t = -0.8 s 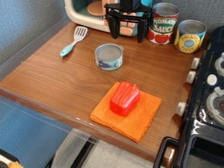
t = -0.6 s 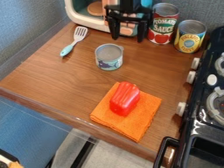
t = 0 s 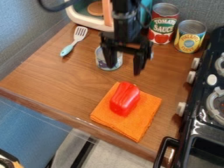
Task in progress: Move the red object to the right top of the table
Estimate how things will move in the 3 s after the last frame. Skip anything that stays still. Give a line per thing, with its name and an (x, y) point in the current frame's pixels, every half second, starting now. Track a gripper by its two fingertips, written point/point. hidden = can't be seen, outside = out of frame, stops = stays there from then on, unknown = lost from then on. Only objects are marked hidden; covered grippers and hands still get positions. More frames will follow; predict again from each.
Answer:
red bell pepper: (125, 99) (125, 99) (126, 100) (136, 84) (150, 57) stops
black robot gripper: (111, 68)/(137, 75) (116, 91)/(141, 103) (115, 99)/(137, 110) (123, 87)/(145, 96) (138, 62)/(160, 67) (138, 62)/(160, 66) (137, 55)/(162, 59)

